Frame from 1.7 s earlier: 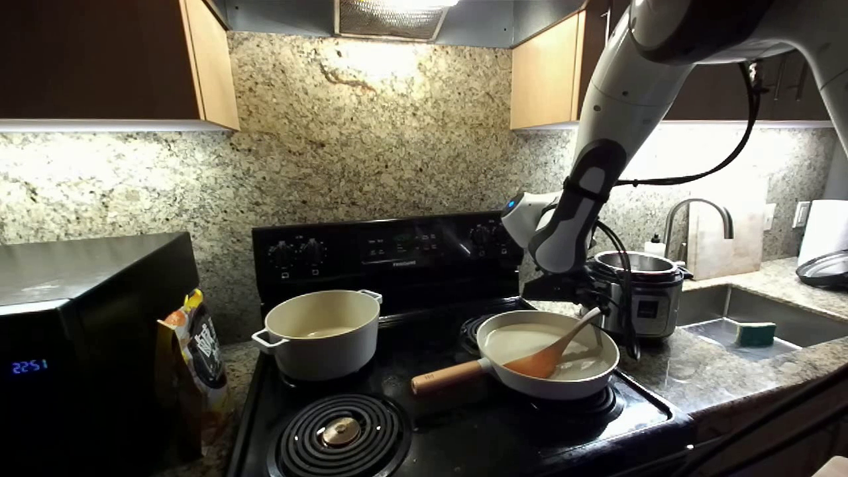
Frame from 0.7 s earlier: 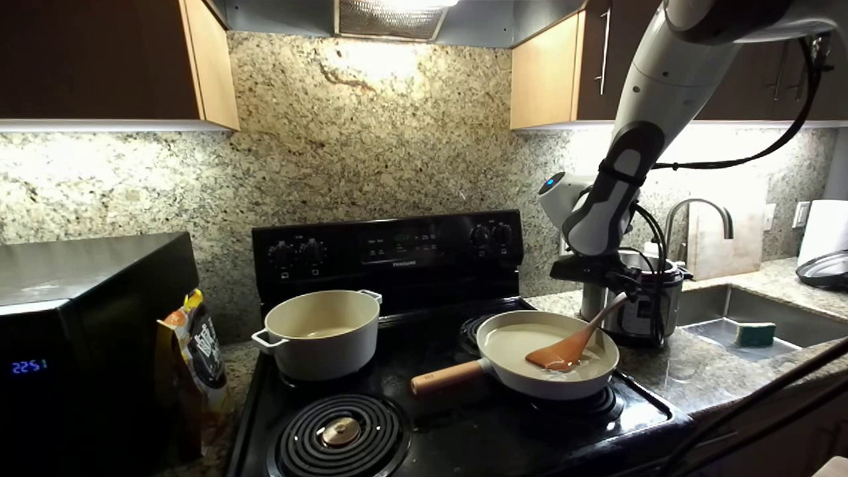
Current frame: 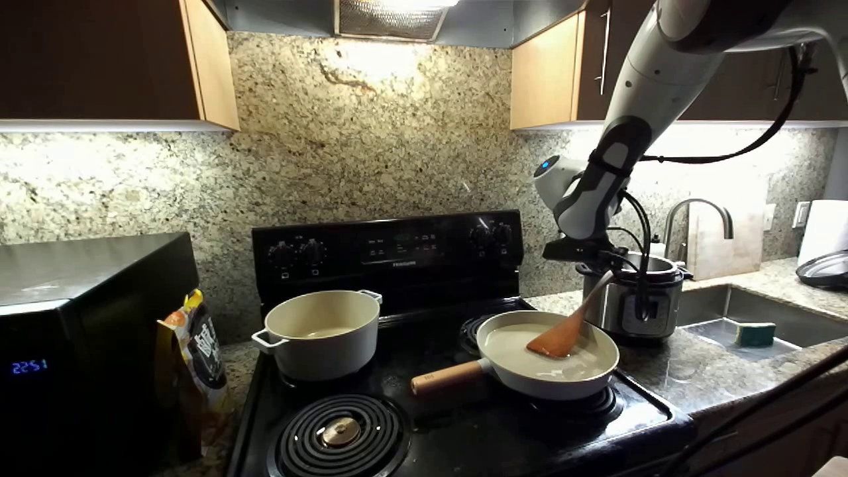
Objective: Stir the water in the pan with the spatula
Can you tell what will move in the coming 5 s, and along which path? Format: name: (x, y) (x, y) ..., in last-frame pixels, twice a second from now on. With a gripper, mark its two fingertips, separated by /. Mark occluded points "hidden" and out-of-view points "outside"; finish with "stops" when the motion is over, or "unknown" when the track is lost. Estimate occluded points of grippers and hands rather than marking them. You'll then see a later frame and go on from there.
wooden spatula: (570, 322) (556, 317) (546, 321) (537, 325) (542, 333) (566, 341) (576, 336) (577, 329) (573, 320) (560, 317) (549, 318)
gripper: (620, 278)/(611, 277) (602, 269)/(593, 269) (585, 267)/(576, 266) (571, 271)/(562, 271) (582, 286)/(573, 286) (615, 302)/(605, 301) (632, 304)/(622, 303) (632, 294)/(623, 293) (623, 274)/(614, 273) (604, 268)/(595, 268) (590, 267)/(581, 267)

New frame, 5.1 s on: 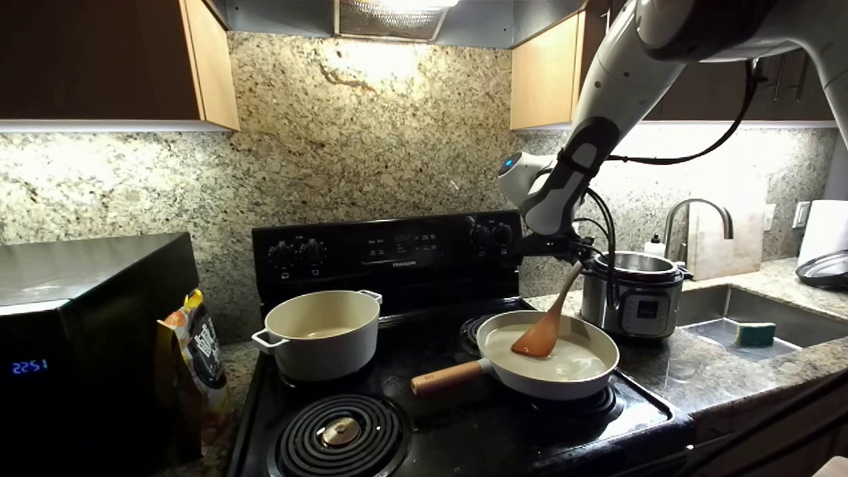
wooden spatula: (547, 318) (546, 319) (551, 326) (562, 331) (578, 331) (576, 320) (574, 310) (565, 310) (557, 309) (548, 311) (537, 324)
gripper: (588, 267)/(579, 267) (578, 266)/(569, 266) (585, 274)/(576, 274) (601, 282)/(591, 283) (618, 282)/(609, 282) (624, 273)/(615, 273) (611, 259)/(602, 258) (590, 256)/(581, 256) (581, 257)/(572, 257) (579, 256)/(571, 256) (559, 271)/(551, 272)

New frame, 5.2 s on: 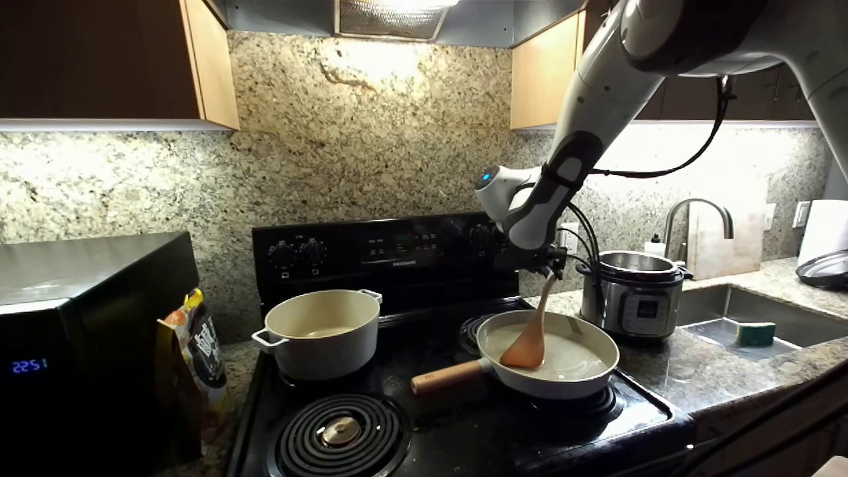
wooden spatula: (533, 329) (541, 335) (557, 339) (572, 337) (573, 331) (569, 321) (557, 314) (542, 311) (535, 313) (536, 325) (548, 333)
gripper: (560, 277)/(551, 278) (570, 284)/(560, 285) (589, 291)/(579, 291) (608, 292)/(599, 292) (612, 286)/(602, 286) (609, 274)/(600, 275) (594, 265)/(585, 265) (571, 260)/(563, 261) (563, 262)/(555, 263) (561, 273)/(553, 275) (574, 288)/(565, 289)

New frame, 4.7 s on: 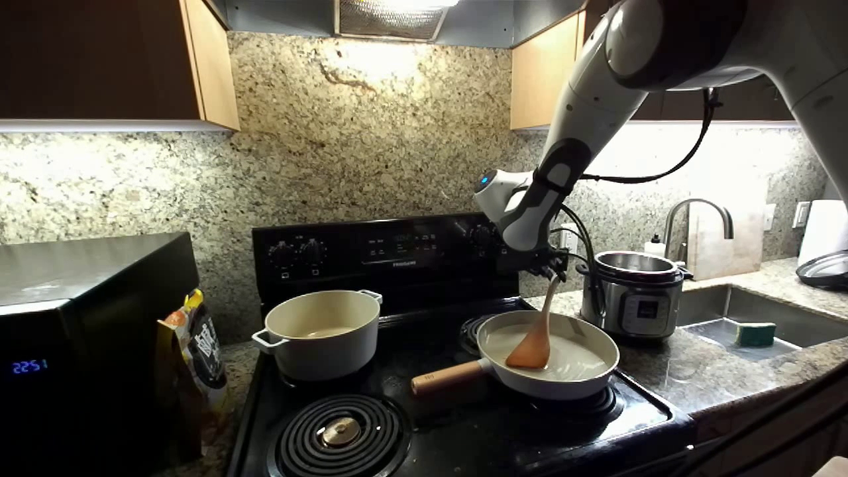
wooden spatula: (537, 330) (553, 334) (569, 339) (580, 339) (580, 332) (570, 325) (555, 318) (545, 316) (543, 323) (546, 330) (564, 336)
gripper: (564, 279)/(555, 280) (582, 292)/(573, 293) (610, 301)/(600, 302) (619, 301)/(610, 302) (620, 291)/(611, 291) (612, 274)/(603, 275) (594, 266)/(585, 266) (571, 265)/(563, 266) (560, 271)/(552, 272) (575, 286)/(567, 288) (597, 300)/(588, 302)

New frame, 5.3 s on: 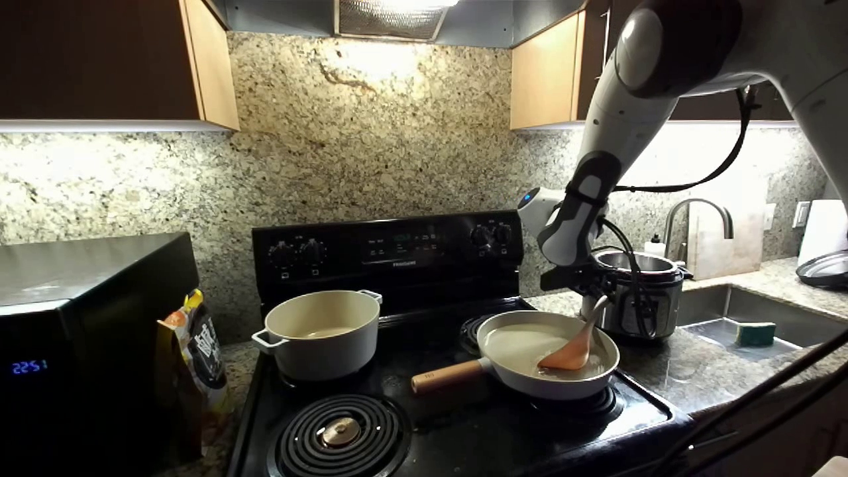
wooden spatula: (576, 341) (582, 336) (576, 330) (563, 324) (550, 318) (541, 317) (544, 320) (553, 327) (574, 328) (580, 323) (571, 314)
gripper: (613, 301)/(604, 302) (622, 295)/(613, 296) (614, 281)/(605, 283) (600, 266)/(591, 267) (581, 264)/(573, 265) (564, 262)/(556, 263) (565, 267)/(557, 269) (578, 276)/(569, 277) (605, 281)/(596, 283) (614, 276)/(605, 277) (602, 263)/(593, 264)

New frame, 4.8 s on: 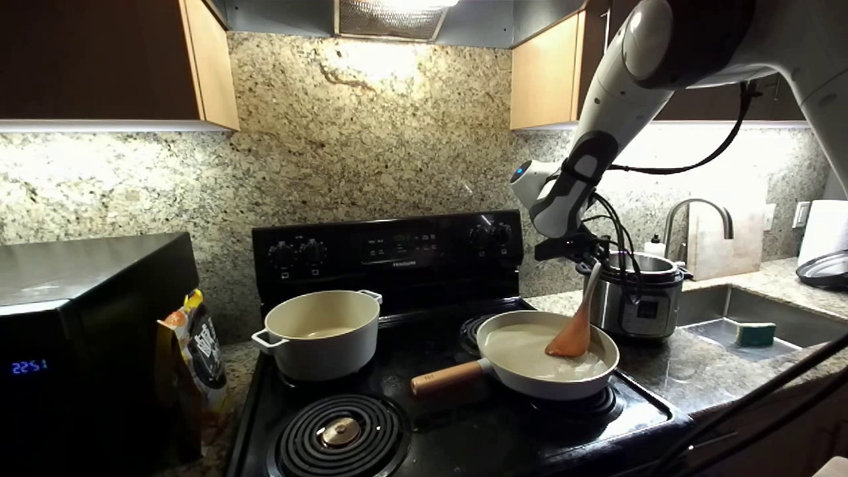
wooden spatula: (576, 317) (562, 311) (547, 313) (546, 319) (545, 325) (557, 332) (576, 337) (586, 333) (582, 324) (570, 317) (555, 313)
gripper: (608, 267)/(599, 269) (594, 260)/(585, 261) (577, 260)/(568, 261) (557, 259)/(549, 260) (567, 270)/(558, 272) (584, 280)/(575, 282) (612, 292)/(603, 294) (625, 292)/(616, 293) (621, 276)/(612, 277) (611, 268)/(603, 270) (587, 261)/(579, 263)

